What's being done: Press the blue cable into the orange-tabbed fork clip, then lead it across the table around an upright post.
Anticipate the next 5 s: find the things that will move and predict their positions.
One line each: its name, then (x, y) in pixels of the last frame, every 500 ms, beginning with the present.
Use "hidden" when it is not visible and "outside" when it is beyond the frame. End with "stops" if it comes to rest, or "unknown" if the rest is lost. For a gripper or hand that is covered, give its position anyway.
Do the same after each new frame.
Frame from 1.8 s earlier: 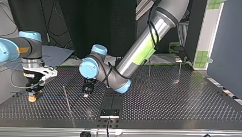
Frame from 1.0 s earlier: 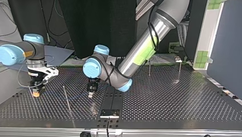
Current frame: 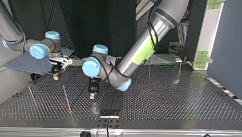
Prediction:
blue cable: (89, 93) (89, 93) (90, 93) (90, 93) (90, 93) (90, 93) (90, 93) (90, 93) (91, 92) (94, 91) (96, 89)
robot's left gripper: (92, 96) (92, 95) (92, 95) (92, 95) (92, 95) (93, 95) (93, 95) (93, 95) (92, 93) (95, 88) (98, 89)
robot's right gripper: (58, 76) (61, 72) (62, 68) (60, 64) (61, 61) (59, 60) (60, 59) stops

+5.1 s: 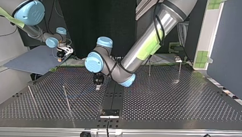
blue cable: (96, 87) (98, 85) (100, 85) stops
robot's left gripper: (98, 86) (96, 83) (91, 79) (79, 83) (72, 85) (68, 80) (69, 81) (74, 83) (81, 85) stops

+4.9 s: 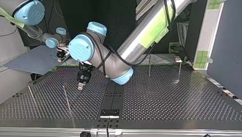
robot's left gripper: (82, 86) (82, 85) (85, 84) (89, 89) (85, 86) (88, 84) (94, 80) (101, 75) (105, 68) (109, 62) (115, 54)

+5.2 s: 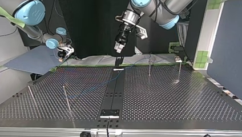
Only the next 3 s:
robot's left gripper: (118, 50) (124, 42) (129, 39) (131, 44) stops

